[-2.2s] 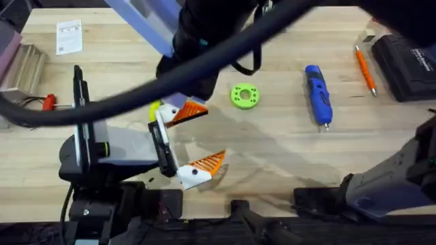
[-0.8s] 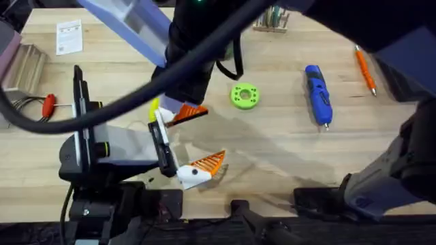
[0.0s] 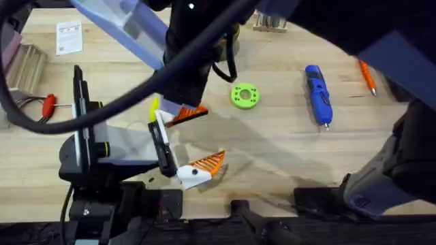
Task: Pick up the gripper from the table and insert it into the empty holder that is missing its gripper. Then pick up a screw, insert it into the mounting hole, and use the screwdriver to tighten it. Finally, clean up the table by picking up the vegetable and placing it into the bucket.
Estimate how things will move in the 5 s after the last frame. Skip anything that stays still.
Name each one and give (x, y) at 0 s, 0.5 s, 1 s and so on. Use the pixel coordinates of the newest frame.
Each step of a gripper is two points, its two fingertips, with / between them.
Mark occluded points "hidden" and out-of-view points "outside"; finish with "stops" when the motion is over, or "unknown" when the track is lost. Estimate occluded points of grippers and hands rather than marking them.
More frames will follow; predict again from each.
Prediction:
right gripper: (173, 105)/(174, 110) (173, 107)/(174, 111) (173, 108)/(174, 112) (173, 108)/(174, 112) (173, 109)/(174, 113) (173, 110)/(174, 114) (174, 107)/(173, 117) (177, 93)/(168, 131) (178, 88)/(168, 129) (205, 58)/(188, 105) (292, 48)/(280, 87)

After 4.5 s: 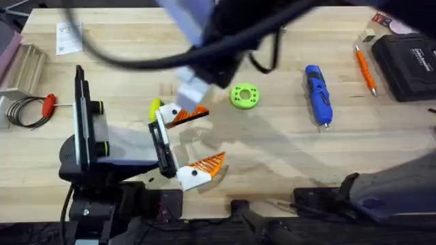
small black screw: (174, 112) (174, 112) (174, 112) (176, 116) (178, 124) (181, 132) stops
left gripper: (208, 112)/(225, 152) (208, 112)/(225, 152) (208, 112)/(225, 152) (210, 116)/(223, 147) (213, 123)/(220, 139) (216, 129)/(217, 131) stops
right gripper: (205, 58)/(188, 105) (292, 48)/(280, 87) (349, 67)/(324, 76) (361, 79)/(327, 73) (357, 76)/(323, 71) (352, 72)/(319, 69) (342, 80)/(309, 80) (333, 85)/(301, 84) (332, 85)/(300, 84) stops

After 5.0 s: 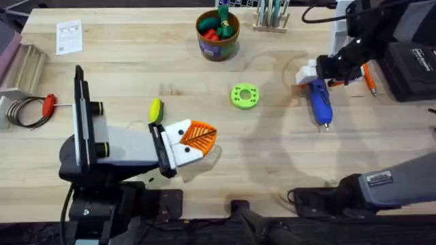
blue electric screwdriver: (319, 96) (318, 96) (317, 96) (323, 61) (329, 25) (309, 6) (267, 6) (224, 29) (185, 48) (174, 56) (171, 61)
right gripper: (329, 85)/(298, 86) (326, 87)/(302, 87) (322, 89)/(307, 89) outside outside outside outside (221, 0)/(210, 1) (183, 17)/(171, 32) (170, 33)/(158, 52) (166, 44)/(155, 63)

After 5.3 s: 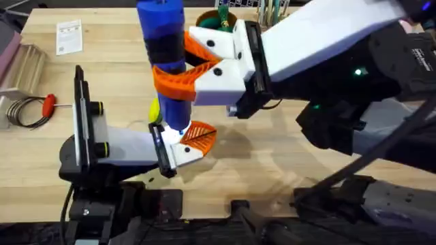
blue electric screwdriver: (170, 63) (167, 66) (165, 69) (165, 72) (163, 73) (174, 69) (210, 56) (247, 42) (291, 56) (298, 79) (296, 85)
right gripper: (164, 49)/(153, 68) (163, 52)/(152, 71) (162, 56)/(151, 76) (162, 60)/(151, 83) (161, 63)/(151, 86) (170, 56)/(160, 78) (202, 36)/(194, 52) (234, 15)/(227, 25) (277, 38)/(270, 53) (284, 69)/(279, 86) (284, 69)/(277, 102)

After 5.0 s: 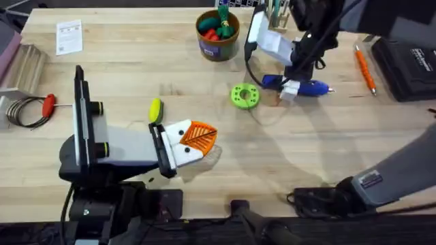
yellow and green toy corn: (156, 112) (156, 112) (156, 112) hidden (156, 112) (156, 112) (156, 112) (155, 112) (161, 75) (170, 26) hidden
small black screw: (181, 132) (174, 112) (158, 101) hidden hidden hidden hidden hidden hidden hidden hidden
left gripper: (217, 129)/(217, 131) (208, 112)/(225, 152) (191, 95)/(217, 122) (138, 75)/(181, 90) (113, 82)/(160, 85) (117, 97)/(162, 98) (130, 110)/(169, 111) (143, 113)/(165, 114) (155, 75)/(168, 77) (173, 21)/(186, 23) (206, 8)/(222, 11)
right gripper: (285, 67)/(277, 103) (308, 29)/(294, 54) (356, 31)/(311, 57) (348, 74)/(306, 87) (345, 86)/(305, 95) (344, 89)/(304, 97) stops

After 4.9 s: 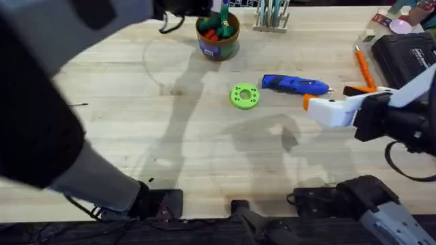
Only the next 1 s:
left gripper: (208, 5)/(221, 8) (198, 20)/(229, 22) (177, 20)/(215, 28)

